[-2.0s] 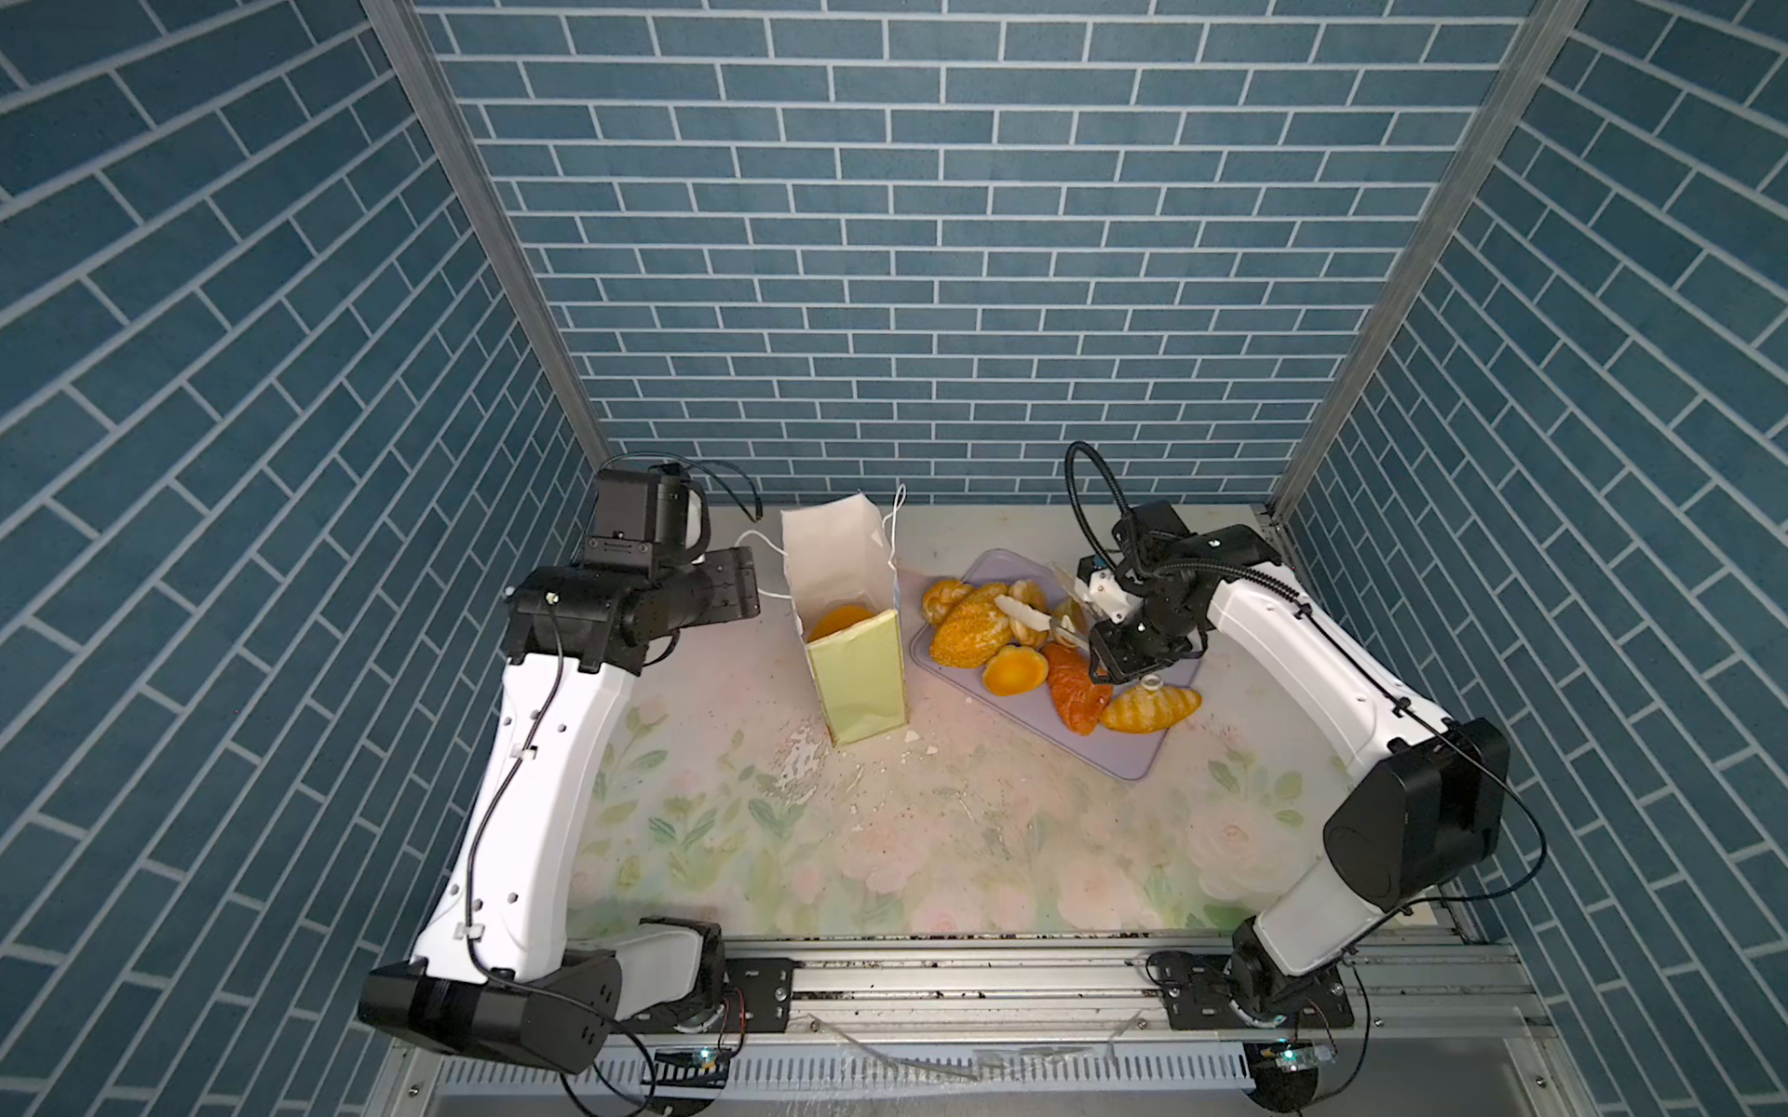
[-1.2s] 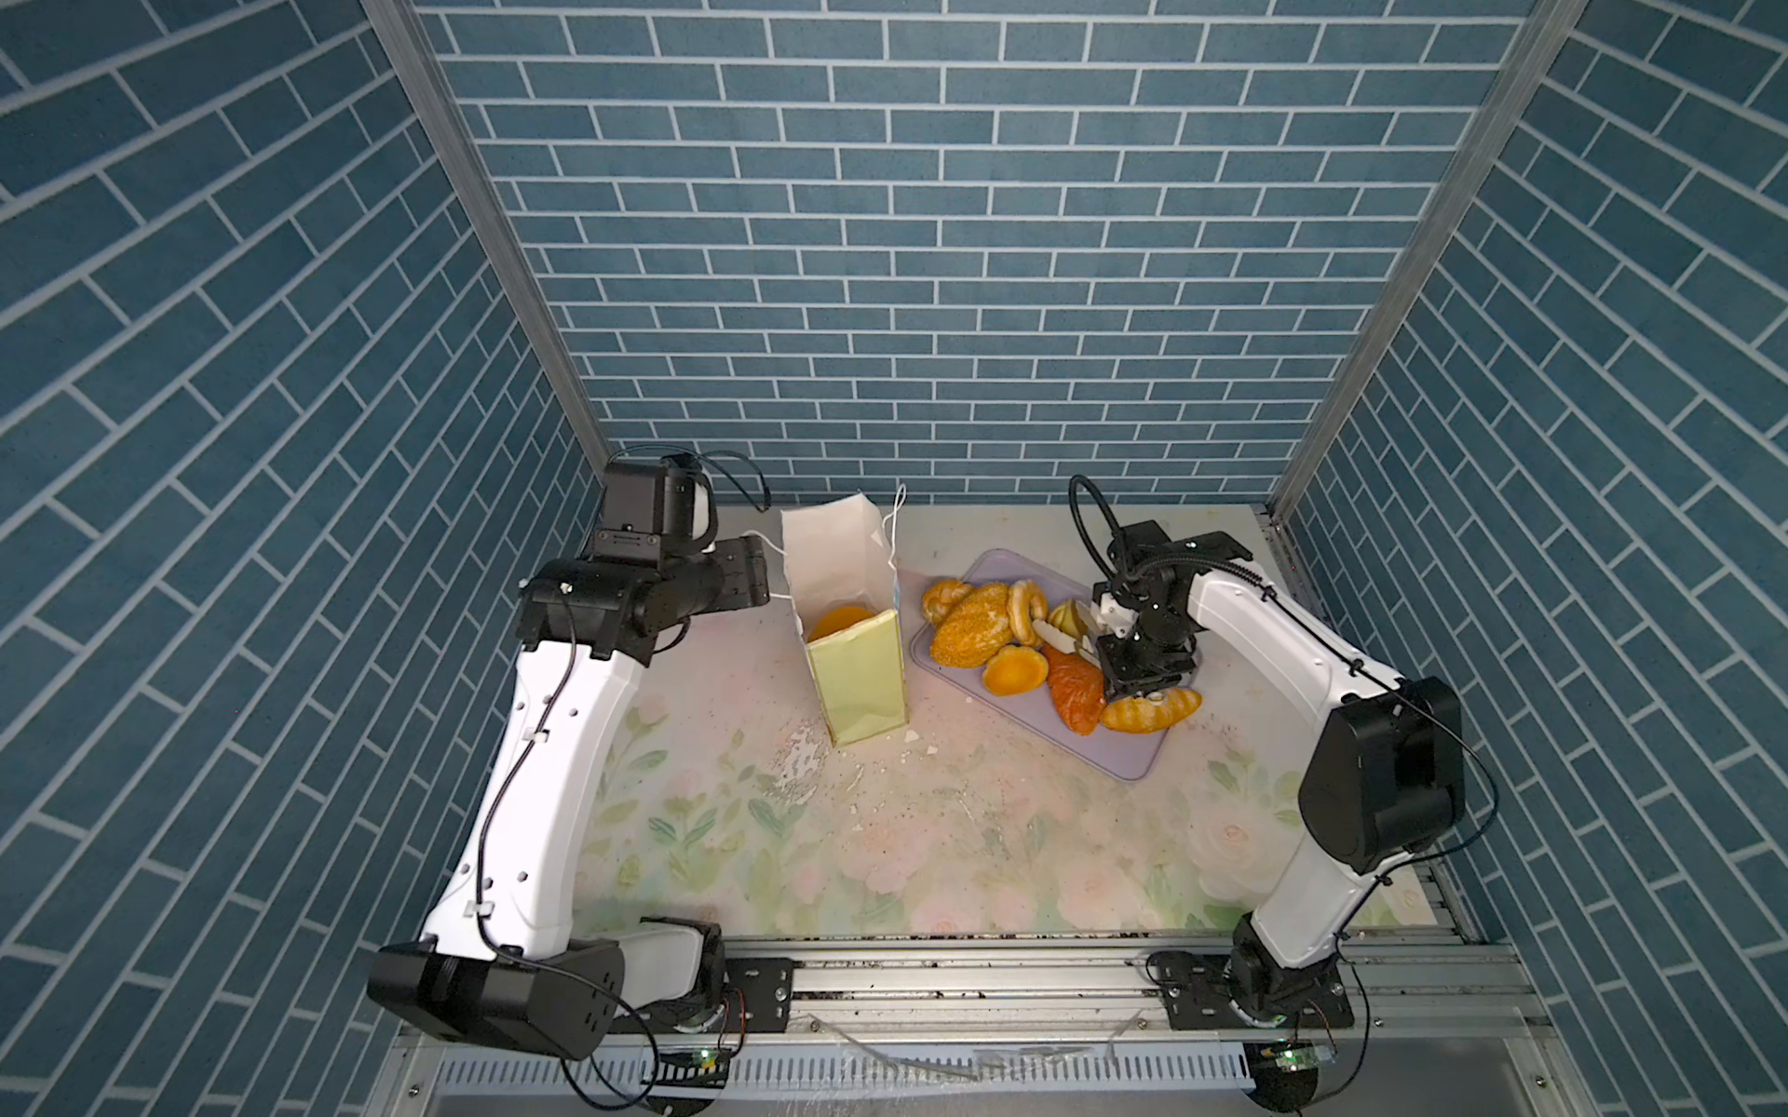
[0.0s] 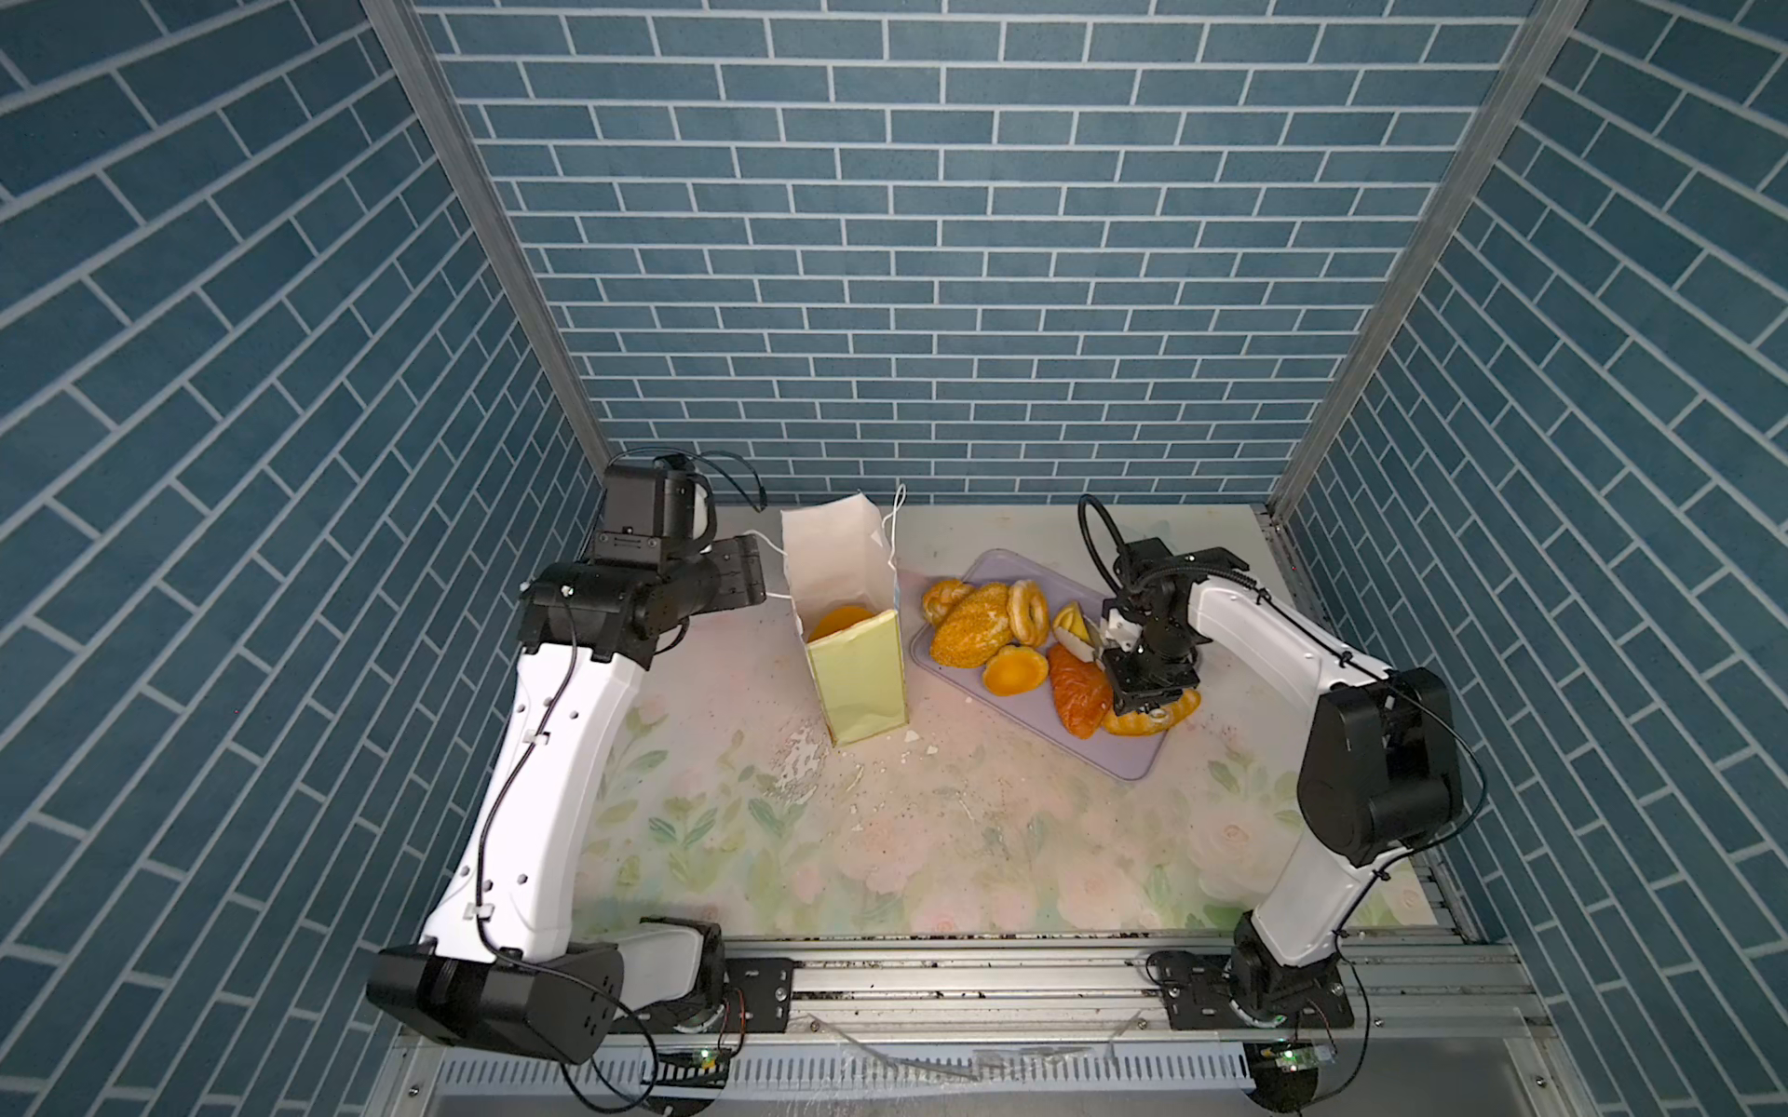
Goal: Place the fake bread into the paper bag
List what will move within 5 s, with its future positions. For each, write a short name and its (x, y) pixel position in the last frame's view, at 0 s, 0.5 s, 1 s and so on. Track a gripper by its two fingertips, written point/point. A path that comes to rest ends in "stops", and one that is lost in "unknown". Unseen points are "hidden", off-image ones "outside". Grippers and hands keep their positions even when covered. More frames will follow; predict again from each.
small yellow ridged pastry: (1073, 623) (1078, 612) (1095, 542) (1031, 458) (939, 435) (850, 495) (836, 547) hidden hidden hidden hidden
robot's left gripper: (699, 571)/(761, 559) (702, 571)/(764, 560) (714, 567)/(775, 556) (711, 560)/(770, 544) (723, 564)/(779, 548) (749, 566)/(775, 558) (760, 573)/(768, 571) stops
robot's right gripper: (1118, 712)/(1135, 710) (1123, 701)/(1139, 699) (1143, 660)/(1160, 657) (1113, 590)/(1130, 585) (1028, 572)/(1043, 562) (957, 620)/(969, 606) (956, 648)/(969, 633) (953, 642)/(973, 618) (1042, 587)/(1068, 568) (1115, 647)/(1143, 639) (1087, 671)/(1113, 665)

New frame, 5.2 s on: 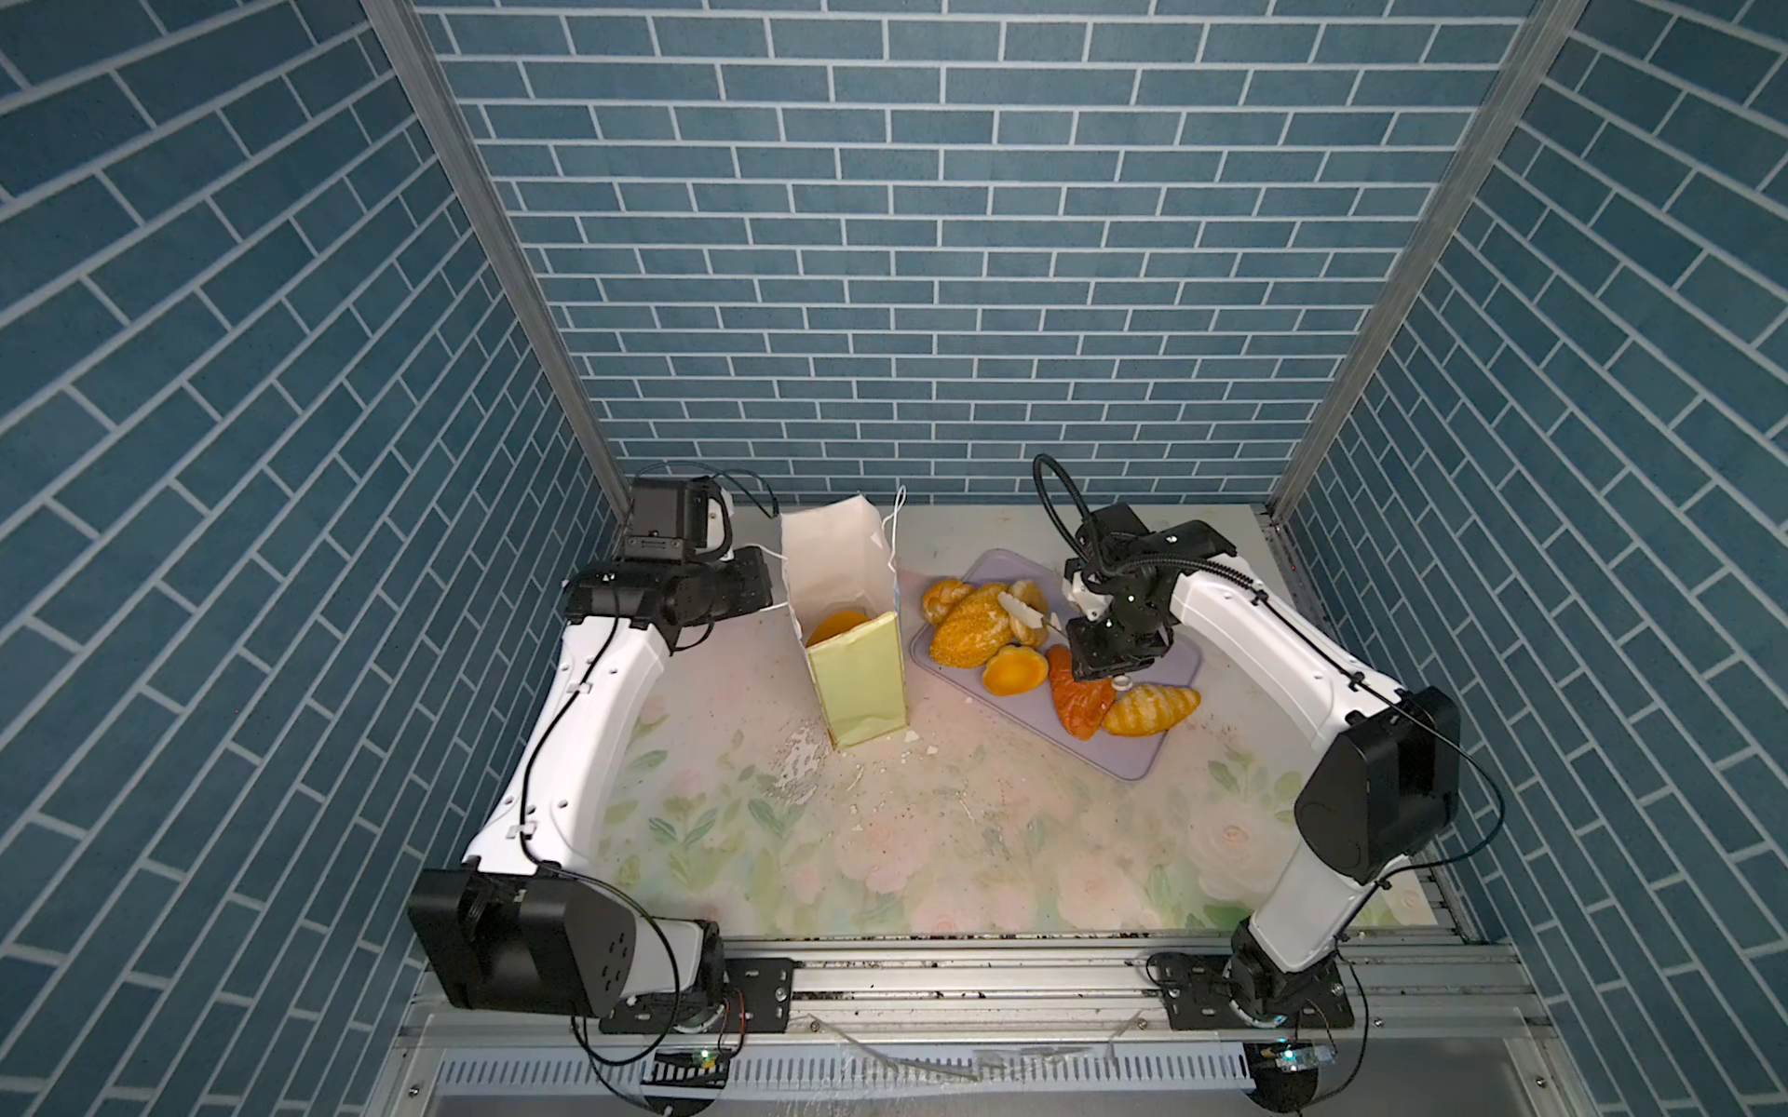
ring-shaped bread: (1028, 614) (1028, 614) (1026, 611) (1034, 599) (1047, 585) (1057, 567) (1018, 480) (909, 419) (833, 507) (831, 582) (841, 623)
robot's right gripper: (1076, 676)/(1102, 671) (1069, 682)/(1092, 678) (1065, 686)/(1089, 684) (1081, 701)/(1097, 701) (1090, 694)/(1104, 694) (1099, 679)/(1114, 678) (1085, 625)/(1100, 621) (1003, 588)/(1017, 578) (938, 640)/(949, 629) (938, 671)/(952, 658) (939, 640)/(959, 622)

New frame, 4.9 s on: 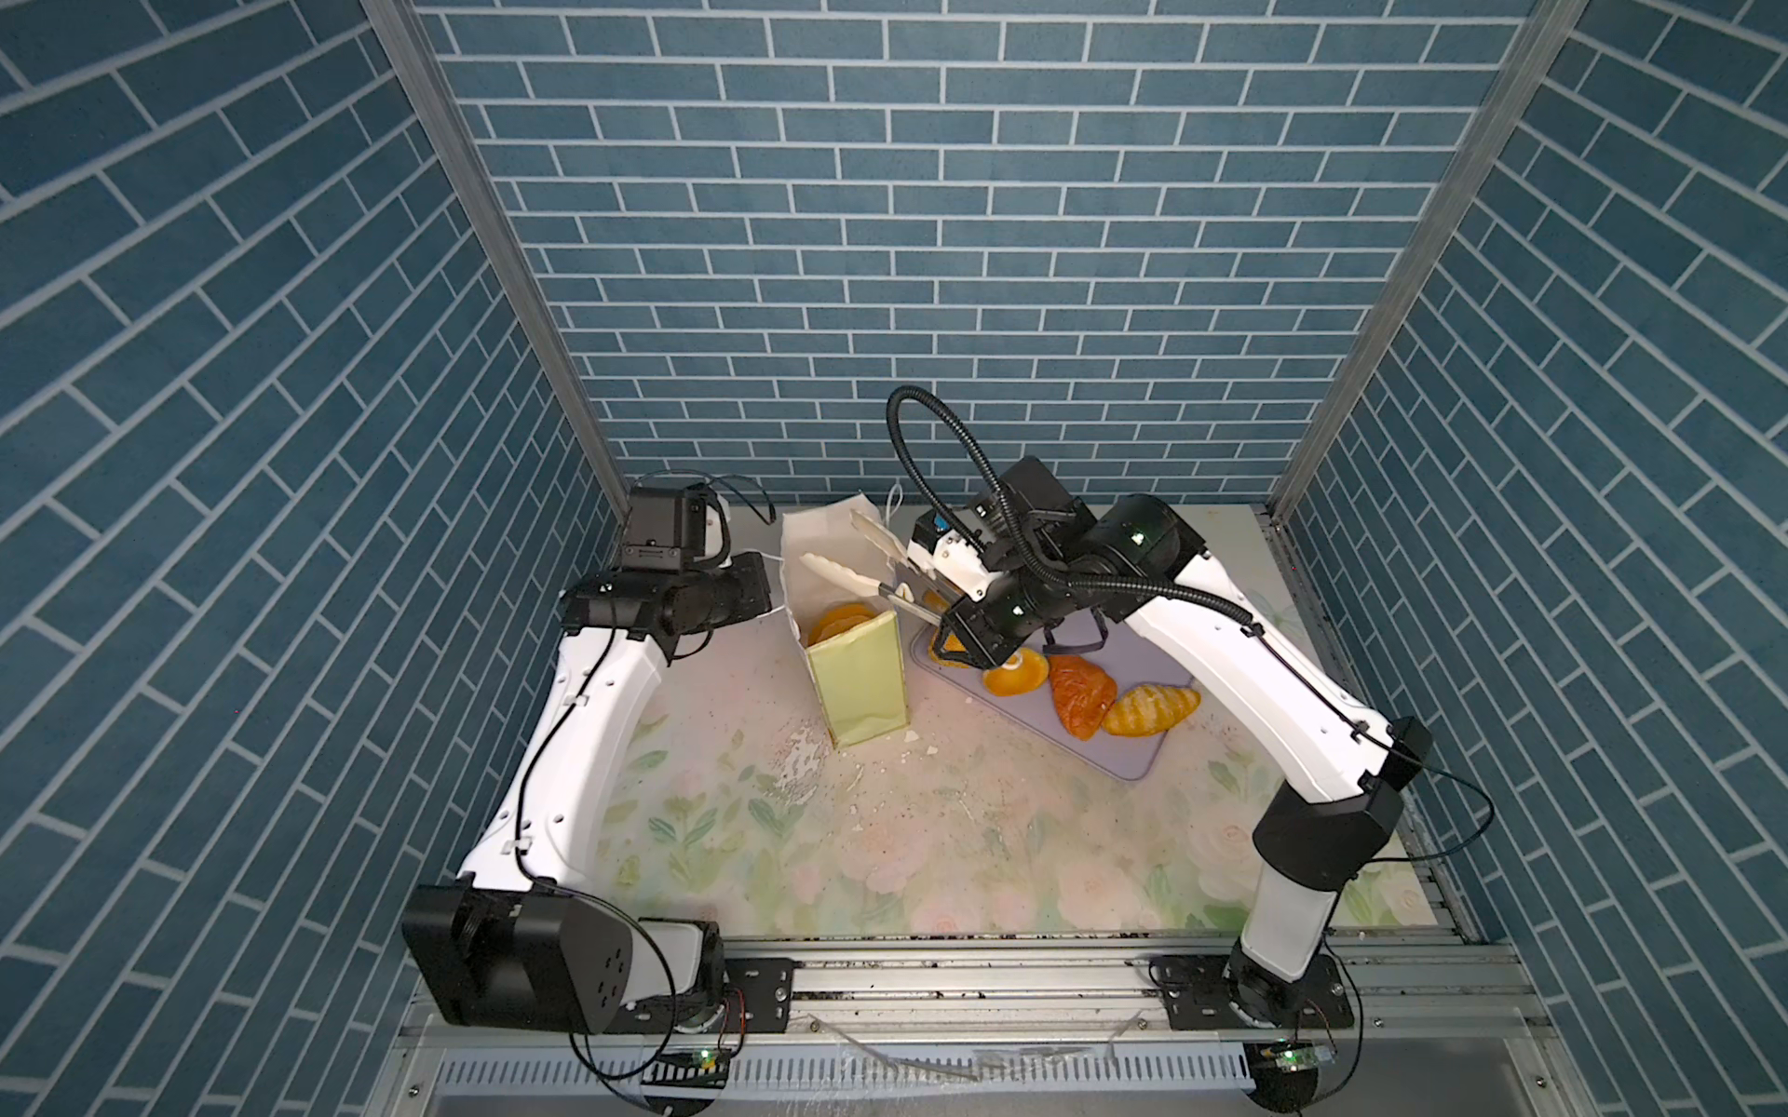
reddish-brown croissant: (1078, 690) (1078, 690) (1078, 690) (1078, 690) (1078, 690) (1078, 688) (1076, 682) (1073, 655) (1073, 653) (1074, 646) (1077, 637)
robot's right gripper: (937, 652)/(956, 634) (1017, 607)/(1038, 592) (1120, 684)/(1145, 677) (1135, 746)/(1161, 744) (1133, 761)/(1159, 760) (1118, 758)/(1148, 755) (1115, 746)/(1137, 744) (1107, 715)/(1129, 712) (1104, 718)/(1132, 714) (1109, 720)/(1130, 718) (1115, 706)/(1135, 703)

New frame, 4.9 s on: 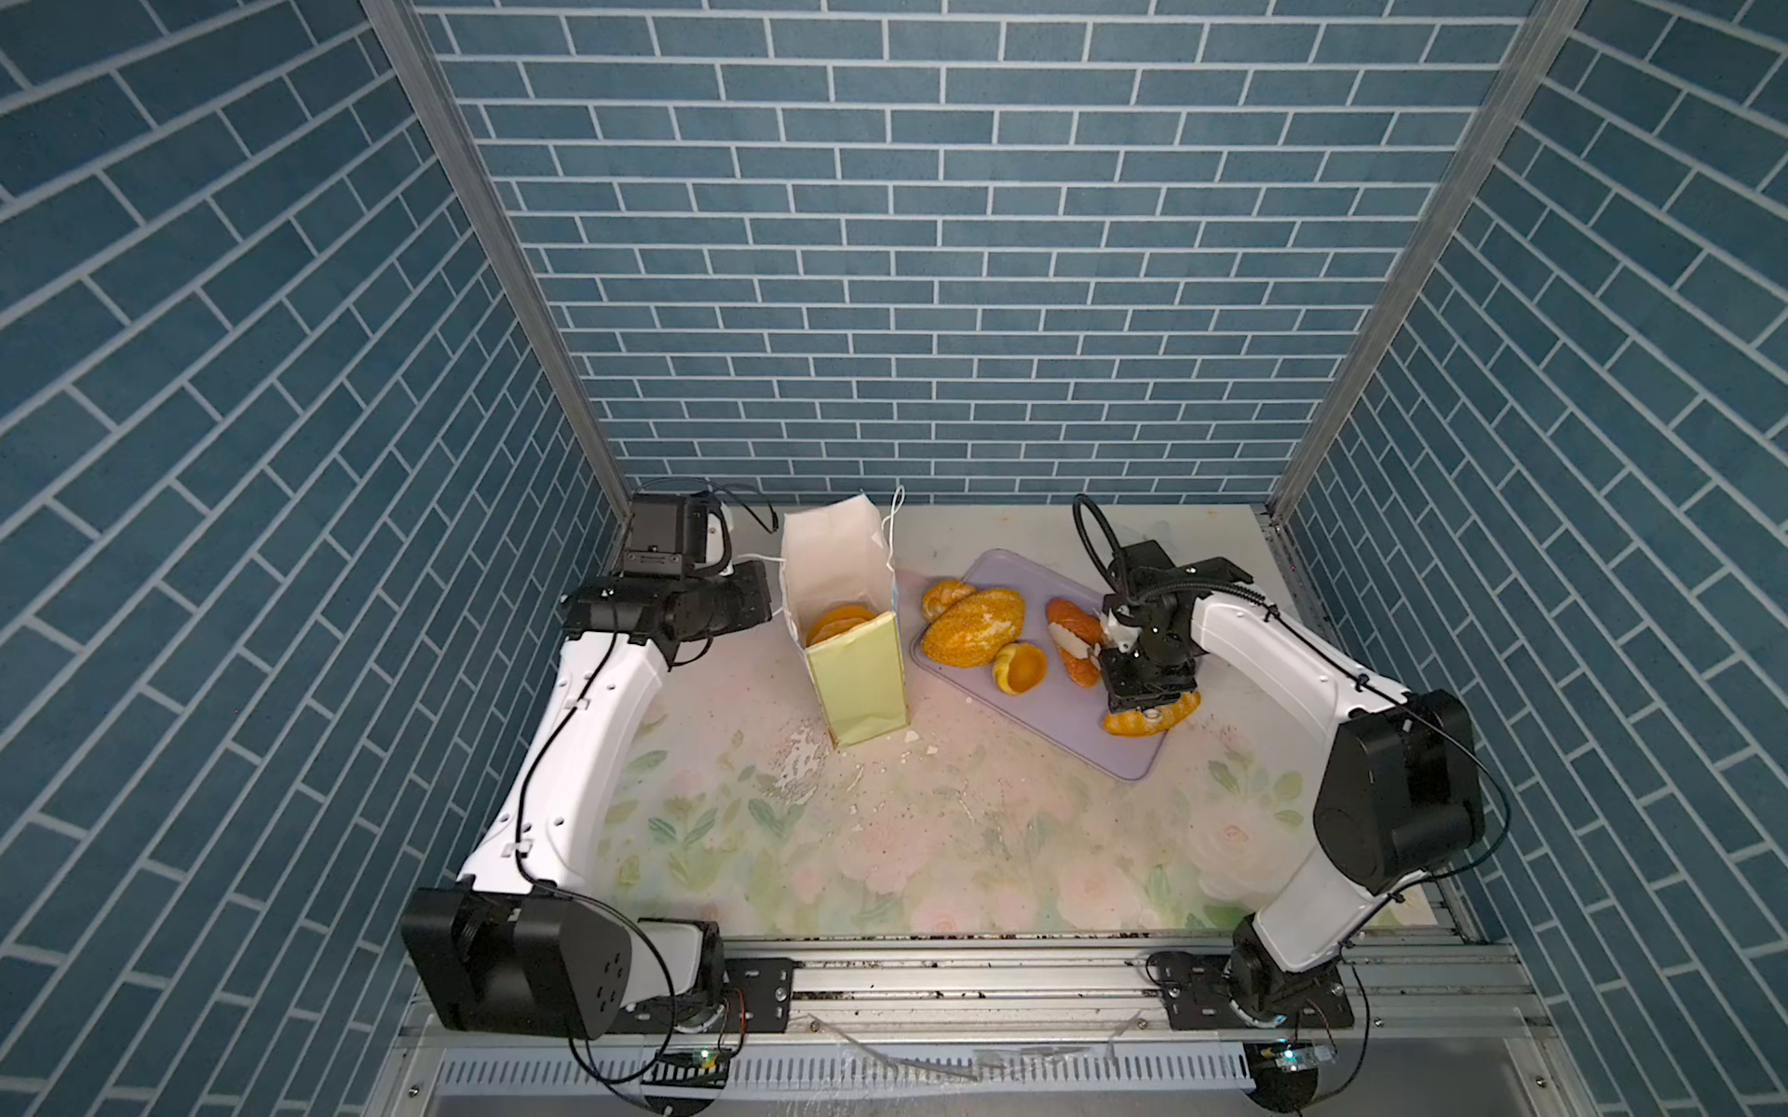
reddish-brown croissant: (1076, 639) (1084, 626) (1048, 519) (942, 438) (862, 465) (827, 514) (843, 603) stops
robot's right gripper: (1113, 708)/(1134, 706) (1123, 700)/(1142, 698) (1118, 624)/(1138, 621) (1018, 552)/(1035, 542) (945, 582)/(960, 570) (919, 611)/(934, 599) (921, 642)/(946, 625) (932, 590)/(959, 572) (1095, 593)/(1129, 586) (1146, 733)/(1183, 735) (1155, 769)/(1191, 776)

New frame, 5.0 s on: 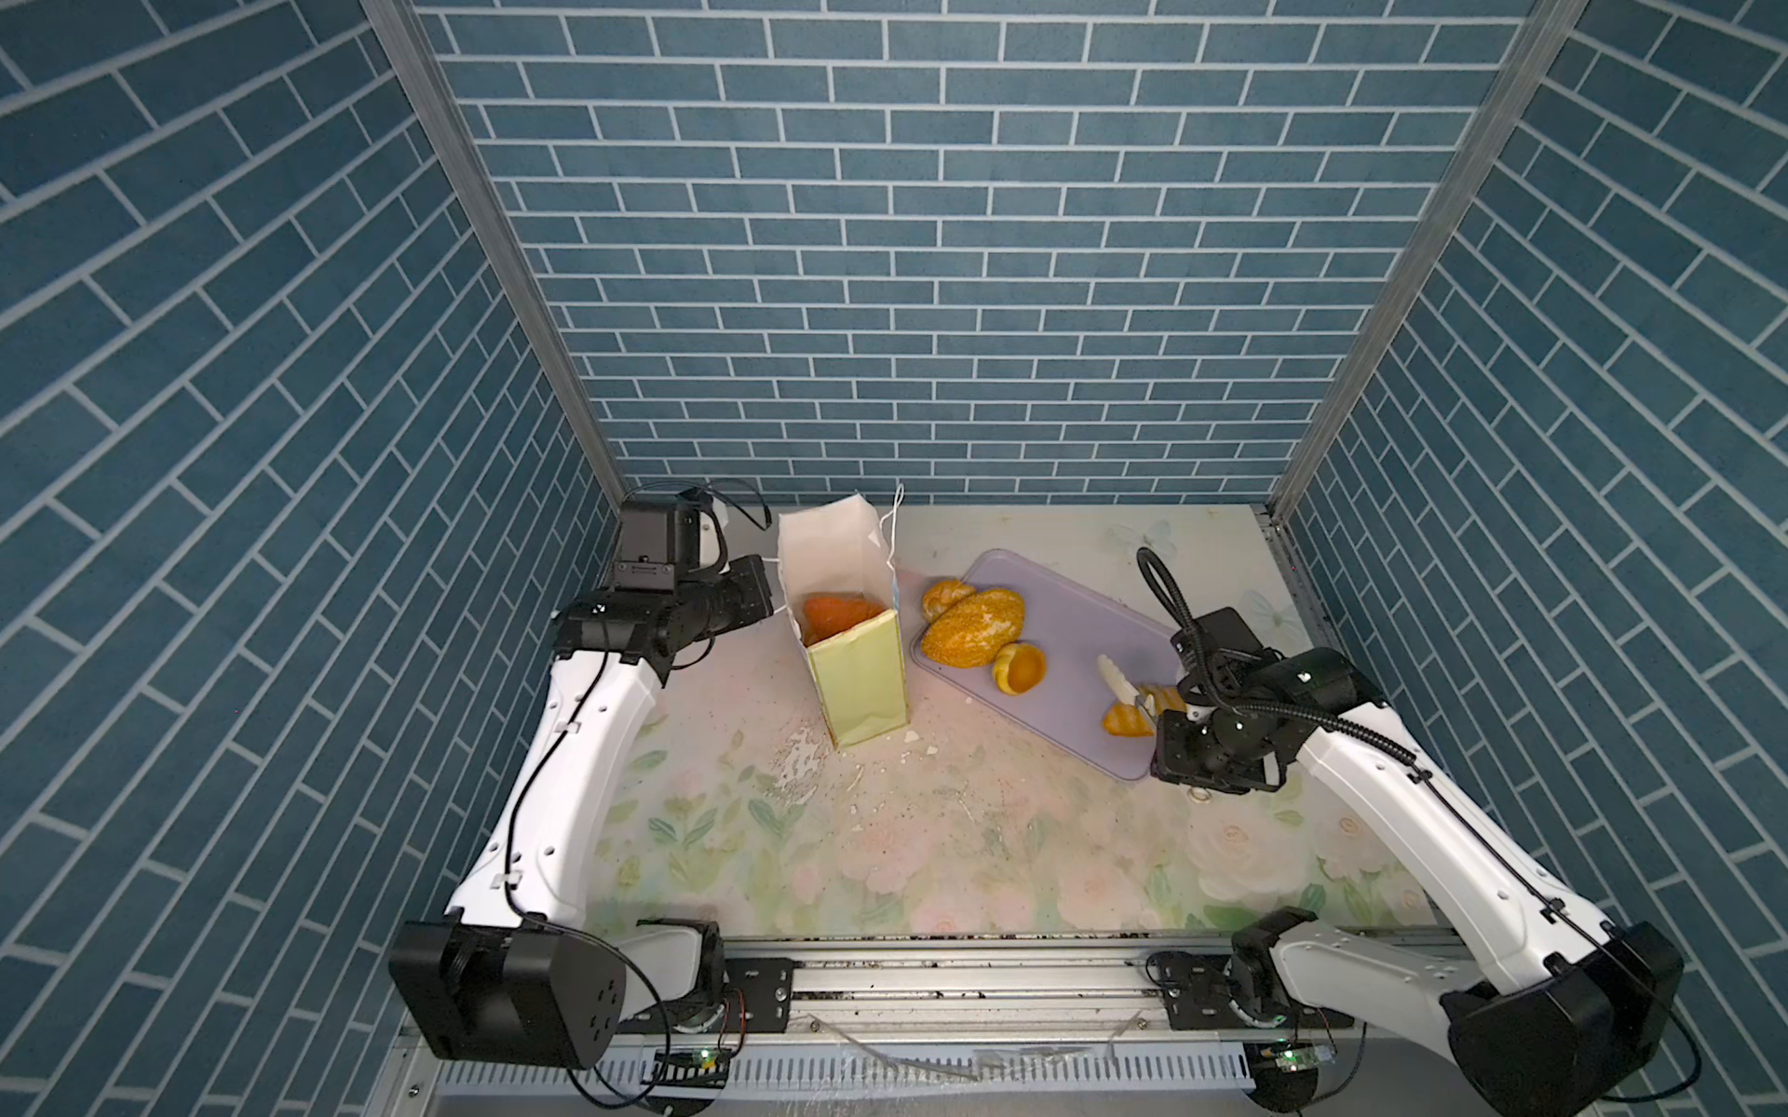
golden striped croissant: (1151, 709) (1135, 702) (1120, 695) (1120, 693) (1114, 699) (1108, 692) (1116, 667) (1124, 595) (1007, 462) (835, 475) (841, 564)
robot's right gripper: (1155, 769)/(1191, 776) (1147, 798)/(1182, 808) (1108, 747)/(1141, 753) (1128, 756)/(1163, 762) (1115, 772)/(1150, 780) (1111, 751)/(1134, 756) (1130, 746)/(1152, 748) (1138, 695)/(1161, 697) (1067, 557)/(1089, 554) (902, 586)/(921, 576) (892, 621)/(919, 605)

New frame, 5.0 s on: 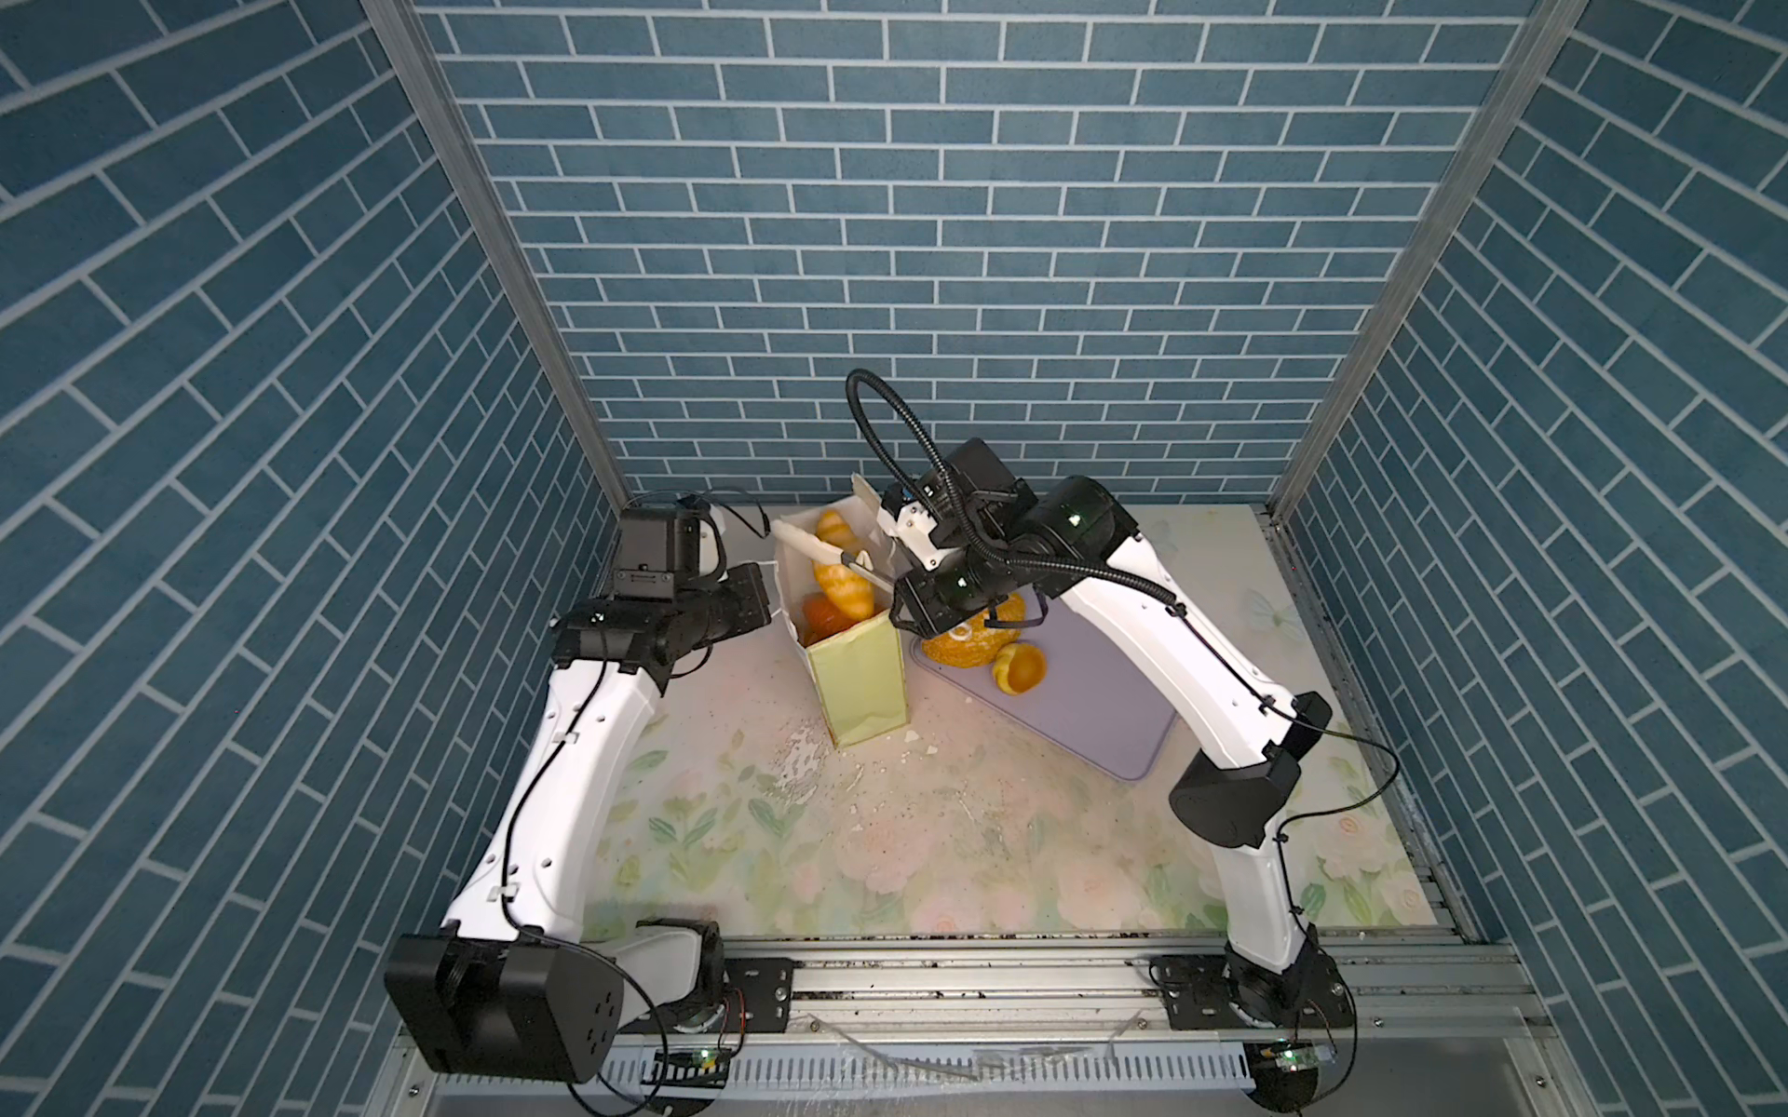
small round orange bun: (1020, 667) (1020, 667) (1020, 667) (1020, 667) (1023, 667) (1050, 672) (1052, 683) (1034, 693) stops
robot's right gripper: (892, 621)/(919, 605) (898, 597)/(927, 580) (1058, 597)/(1091, 585) (1093, 738)/(1127, 729) (1068, 729)/(1101, 721) (1127, 745)/(1162, 740) (1179, 749)/(1216, 745) (1126, 725)/(1160, 716) (1085, 743)/(1118, 731) (1076, 751)/(1105, 743) (1081, 756)/(1101, 751)

